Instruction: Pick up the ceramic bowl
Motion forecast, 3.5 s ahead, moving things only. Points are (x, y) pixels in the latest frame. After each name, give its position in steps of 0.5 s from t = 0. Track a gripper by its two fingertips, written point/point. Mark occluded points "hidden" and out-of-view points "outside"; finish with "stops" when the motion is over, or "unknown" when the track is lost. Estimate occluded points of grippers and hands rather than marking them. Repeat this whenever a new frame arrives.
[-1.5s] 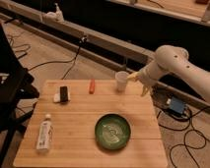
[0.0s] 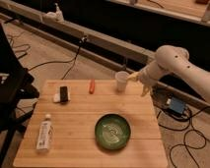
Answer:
green ceramic bowl: (113, 132) (113, 132) (113, 132) (113, 132) (112, 132) (112, 132) (111, 131) (108, 122)
robot's right gripper: (127, 82)/(143, 95) (127, 82)/(143, 95) (124, 97)/(143, 105) (121, 116)/(140, 121) (120, 116)/(140, 122) (117, 123)/(136, 129) (117, 129)/(129, 134) (123, 126)/(124, 127)

